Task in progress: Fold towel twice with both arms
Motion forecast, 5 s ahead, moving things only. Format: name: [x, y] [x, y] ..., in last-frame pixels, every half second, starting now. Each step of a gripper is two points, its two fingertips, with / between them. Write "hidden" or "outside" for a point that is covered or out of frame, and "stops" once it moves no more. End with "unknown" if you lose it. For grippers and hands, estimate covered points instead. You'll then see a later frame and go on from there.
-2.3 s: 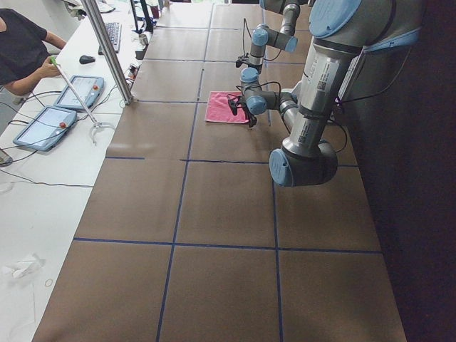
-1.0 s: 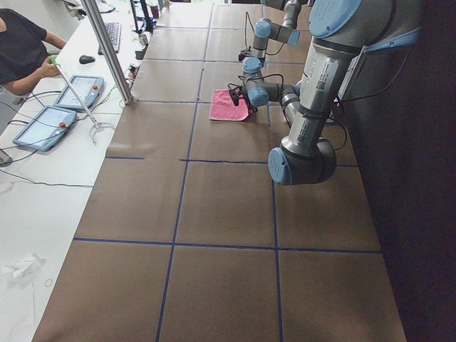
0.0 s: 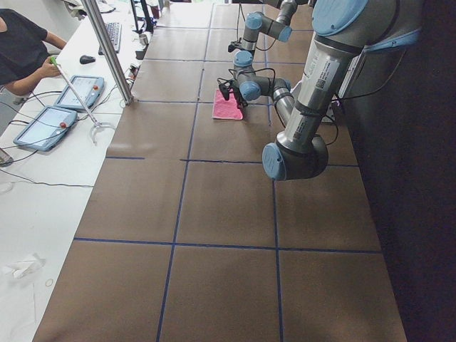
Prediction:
left gripper: [240, 108]/[242, 106] [226, 111]/[229, 110] [221, 112]/[224, 111] [216, 113]/[218, 112] [212, 114]/[214, 113] [214, 118]/[220, 113] [220, 119]/[226, 115] [226, 121]/[232, 116] [231, 121]/[236, 117] [231, 119]/[235, 117] [232, 113]/[235, 112]
right gripper: [242, 77]/[244, 76] [229, 80]/[231, 78] [225, 82]/[228, 81] [222, 84]/[224, 83] [219, 86]/[222, 84] [217, 83]/[225, 77] [217, 79]/[225, 73] [216, 75]/[225, 68] [216, 71]/[224, 65] stops

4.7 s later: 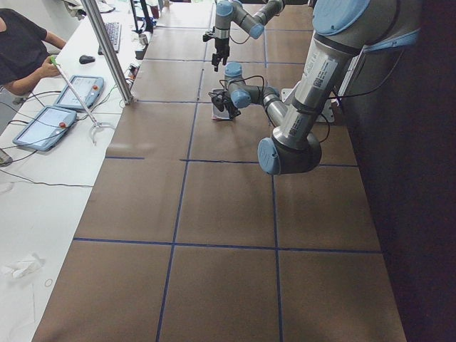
pink and grey towel: [223, 105] [224, 104] [222, 101] [221, 96] stops
left gripper: [232, 118]/[234, 117] [232, 110]/[235, 108] [227, 96]/[231, 94] [224, 84]/[230, 81] [224, 84]/[229, 80] [219, 94]/[223, 90] [211, 109]/[214, 105] [190, 148]/[195, 147] [175, 184]/[181, 186] [183, 206]/[190, 207] [192, 228]/[199, 228]
right gripper: [216, 71]/[224, 65] [214, 66]/[223, 60] [215, 56]/[223, 51] [216, 50]/[223, 45] [217, 47]/[223, 42] [217, 42]/[223, 37] [217, 38]/[222, 33] outside outside outside outside

